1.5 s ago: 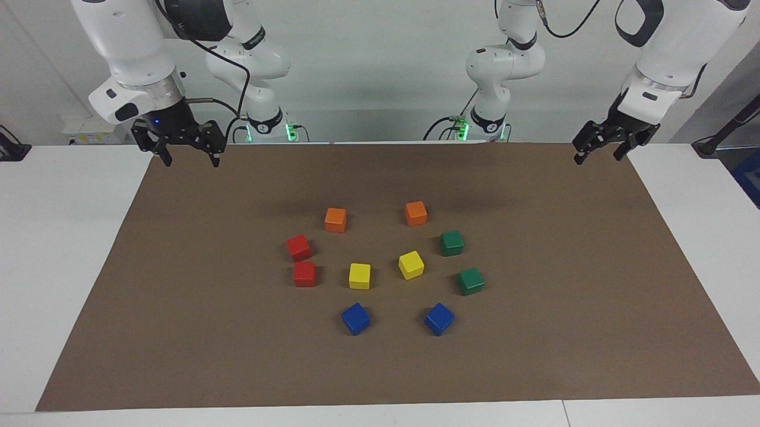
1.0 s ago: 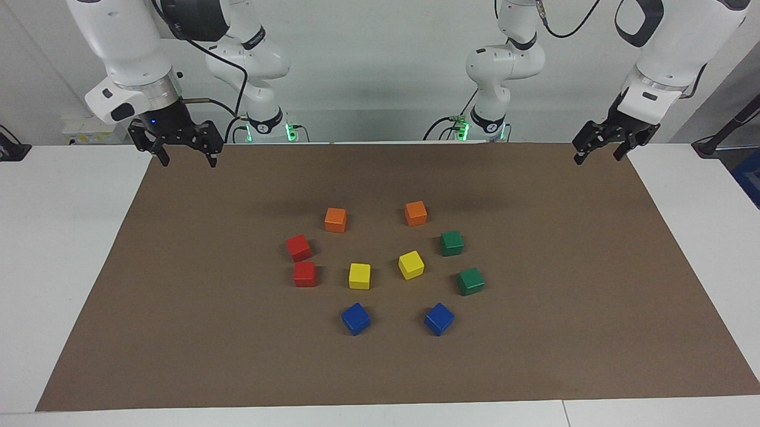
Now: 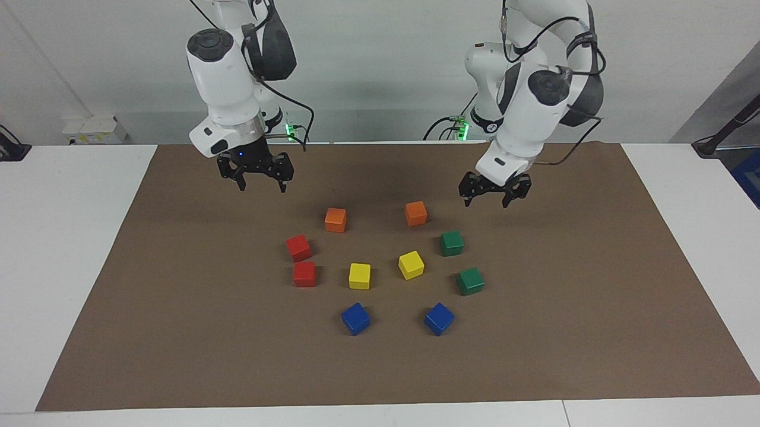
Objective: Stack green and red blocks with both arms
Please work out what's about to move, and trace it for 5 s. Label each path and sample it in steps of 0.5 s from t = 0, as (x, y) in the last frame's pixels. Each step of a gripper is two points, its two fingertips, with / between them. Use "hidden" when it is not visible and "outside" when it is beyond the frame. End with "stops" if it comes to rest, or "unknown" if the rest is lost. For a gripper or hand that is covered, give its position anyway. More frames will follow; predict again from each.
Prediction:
red block: (299, 247) (299, 247) (299, 247) (299, 247) (299, 247) (299, 247) (299, 247) (299, 247) (299, 247) (300, 247) (261, 247)
green block: (451, 243) (451, 243) (451, 243) (451, 243) (451, 243) (466, 243) (566, 234) (586, 235) stops
robot's left gripper: (469, 205)/(503, 206) (440, 230)/(472, 229) (436, 244)/(467, 240) (437, 247)/(467, 243) (438, 252)/(459, 249) (459, 252)/(476, 249) (565, 238)/(582, 237) (594, 236)/(611, 235) (580, 245)/(597, 244) (580, 245)/(597, 245) (578, 244)/(603, 244)
robot's right gripper: (245, 188)/(282, 190) (273, 227)/(308, 216) (281, 232)/(314, 220) (279, 242)/(311, 229) (280, 246)/(311, 233) (281, 248)/(311, 235) (282, 247)/(311, 234) (283, 250)/(313, 237) (285, 251)/(315, 239) (291, 252)/(311, 245) (260, 249)/(280, 244)

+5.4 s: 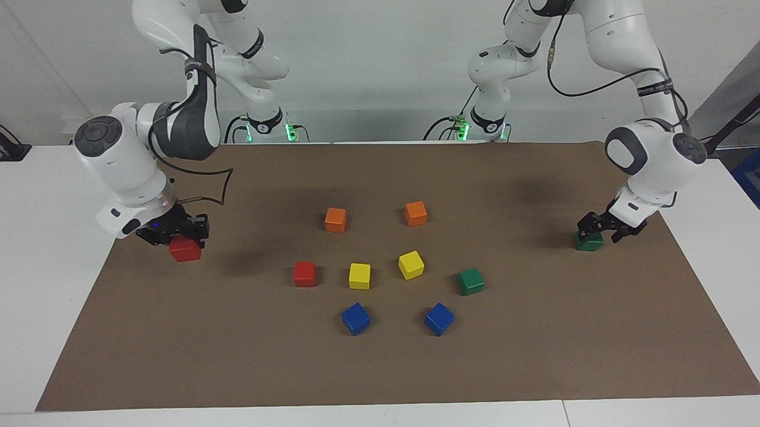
red block: (184, 248) (179, 253) (188, 251) (195, 252) (198, 256) (200, 260) (203, 263) stops
green block: (470, 281) (470, 281) (470, 281) (470, 281) (470, 281) (470, 281) (474, 280) (514, 263) (577, 236) (604, 230) (605, 229)
robot's left gripper: (584, 239)/(615, 240) (555, 243)/(587, 239) (495, 261)/(527, 252) (469, 284)/(499, 272) (464, 290)/(493, 279) (465, 293)/(494, 283) (465, 292)/(482, 287) (500, 281)/(518, 274) (575, 240)/(595, 238) (598, 235)/(617, 236) (594, 235)/(613, 237)
robot's right gripper: (179, 248)/(202, 245) (179, 255)/(200, 253) (187, 251)/(208, 250) (188, 254)/(208, 252) (192, 257)/(212, 256) (194, 262)/(214, 260) (196, 266)/(216, 265) (197, 267)/(216, 265) (188, 265)/(222, 263) (181, 260)/(218, 257) (190, 241)/(231, 240)

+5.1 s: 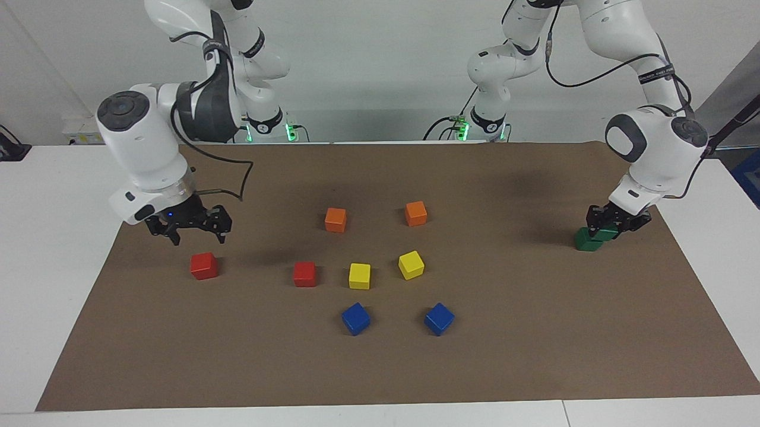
red block: (305, 274) (305, 274) (305, 274) (305, 274) (305, 274) (302, 272) (289, 266) (209, 249) (197, 251) (193, 254) (192, 257)
robot's left gripper: (593, 236)/(612, 237) (592, 237)/(611, 238) (591, 237)/(610, 238) (586, 234)/(620, 236) (606, 218)/(642, 223) (605, 201)/(642, 199) (597, 183)/(633, 180) (590, 171)/(627, 169) (588, 157)/(625, 155) stops
robot's right gripper: (207, 240)/(248, 240) (287, 254)/(322, 255) (285, 271)/(317, 275) (287, 275)/(319, 279) (290, 278)/(320, 282) (291, 283)/(310, 283) (240, 263)/(263, 258) (188, 255)/(210, 251) (188, 261)/(210, 257) (185, 264)/(207, 262) (184, 265)/(205, 263)

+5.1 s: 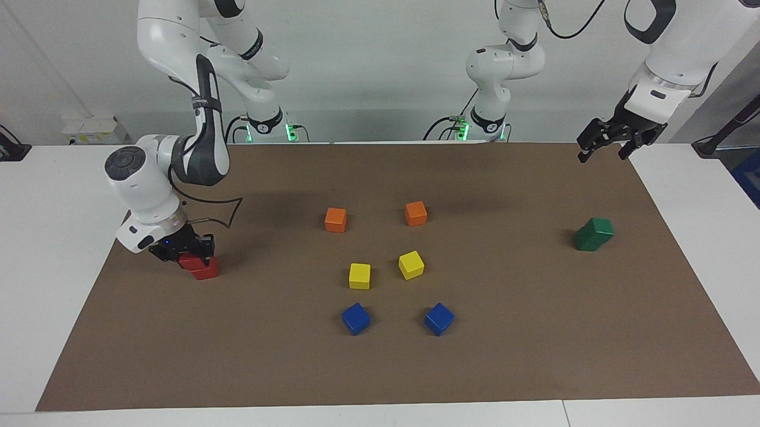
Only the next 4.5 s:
robot's right gripper: (185, 265)/(206, 263) (187, 266)/(208, 264) (188, 266)/(208, 264) (185, 265)/(212, 263) (181, 264)/(216, 261) (160, 237)/(202, 232) (165, 166)/(209, 159) (182, 165)/(224, 160) (174, 167)/(216, 164) (172, 167)/(215, 164)

